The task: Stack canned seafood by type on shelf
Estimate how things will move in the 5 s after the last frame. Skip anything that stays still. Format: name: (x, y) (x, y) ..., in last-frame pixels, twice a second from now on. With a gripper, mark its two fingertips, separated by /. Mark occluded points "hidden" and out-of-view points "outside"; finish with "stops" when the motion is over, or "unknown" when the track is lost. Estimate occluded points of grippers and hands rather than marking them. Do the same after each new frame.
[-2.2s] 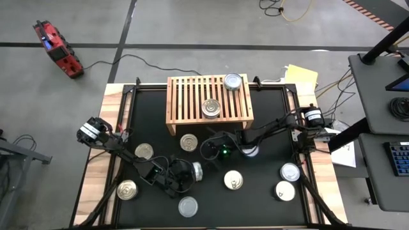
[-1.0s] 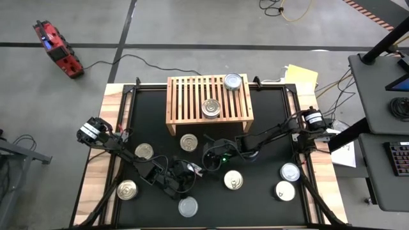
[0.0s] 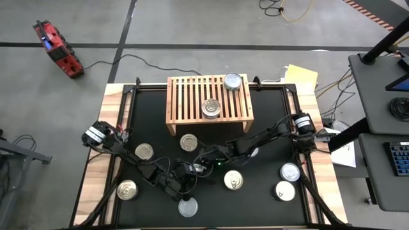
silver can with pale label: (200, 169) (201, 167) (205, 157) (211, 111) (224, 80) (231, 75) (232, 75) stops
left gripper: (191, 165)/(204, 176) (181, 160)/(204, 179) (176, 154)/(194, 176) (175, 152)/(193, 175) (173, 151)/(191, 172) (171, 150)/(189, 169) (171, 149)/(190, 167) stops
right gripper: (194, 160)/(209, 181) (197, 159)/(208, 174) (203, 148)/(211, 165) (213, 107)/(217, 117) (226, 77)/(229, 86) (232, 71)/(236, 80) stops

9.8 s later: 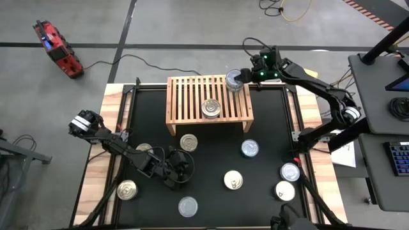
left gripper: (171, 146)/(191, 164) (171, 146)/(191, 164) (171, 146)/(191, 164) (171, 146)/(191, 164) (171, 146)/(191, 164) (171, 149)/(186, 168) (171, 153)/(175, 179) (167, 157)/(161, 185) (171, 155)/(164, 183) (177, 152)/(170, 180) (181, 151)/(174, 177)
right gripper: (234, 78)/(241, 84) (233, 77)/(241, 84) (232, 75)/(243, 83) (233, 73)/(245, 83) (234, 70)/(246, 83) (240, 79)/(250, 88) (247, 104)/(258, 109) (250, 129)/(262, 132) (245, 138)/(256, 154) (243, 139)/(254, 157) (242, 141)/(253, 158)

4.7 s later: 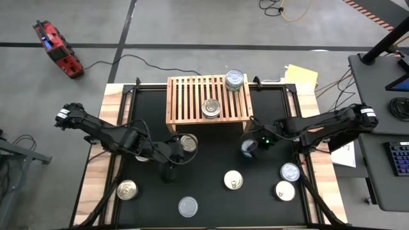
blue-label can: (250, 148) (249, 148) (247, 149) (242, 151) (229, 156) (222, 160) (215, 165) stops
left gripper: (180, 151)/(173, 178) (182, 150)/(176, 176) (183, 150)/(178, 176) (185, 151)/(181, 176) (191, 154)/(186, 180) (195, 156)/(190, 182) (199, 159)/(194, 185) (202, 160)/(199, 180) (204, 164)/(205, 172) (205, 166)/(204, 172) (209, 165)/(207, 170)
right gripper: (242, 140)/(253, 158) (242, 141)/(252, 158) (241, 142)/(250, 157) (236, 144)/(245, 160) (226, 149)/(235, 164) (220, 152)/(230, 167) (215, 155)/(225, 171) (217, 153)/(232, 174) stops

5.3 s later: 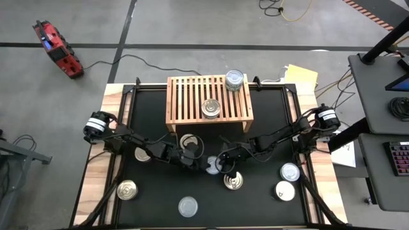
blue-label can: (214, 165) (215, 164) (215, 163) (215, 162) (219, 156) (224, 150) (232, 142) (237, 137) (238, 136) (233, 140) (233, 140)
left gripper: (211, 165)/(210, 169) (210, 164)/(209, 169) (212, 163)/(210, 167) (215, 162)/(214, 166) (218, 159)/(216, 164) (220, 159)/(219, 163) (222, 162)/(221, 166) stops
right gripper: (215, 154)/(232, 178) (215, 154)/(232, 178) (215, 153)/(232, 176) (215, 151)/(231, 175) (215, 151)/(232, 176) (219, 149)/(234, 172) (227, 141)/(239, 161) (233, 136)/(242, 153) (234, 135)/(242, 151) (234, 137)/(243, 152) (241, 132)/(248, 148)

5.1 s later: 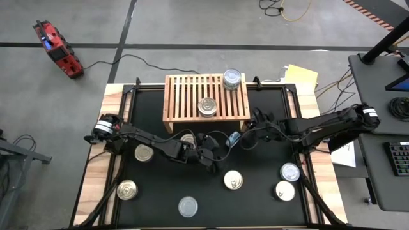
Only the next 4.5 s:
left gripper: (225, 160)/(224, 165) (227, 156)/(225, 165) (229, 151)/(227, 165) (231, 146)/(229, 164) (235, 140)/(235, 160) (239, 134)/(244, 154) (240, 130)/(246, 149) (238, 129)/(246, 145) (238, 129)/(245, 143) (238, 128)/(246, 141)
right gripper: (243, 130)/(249, 146) (242, 133)/(249, 150) (242, 135)/(249, 153) stops

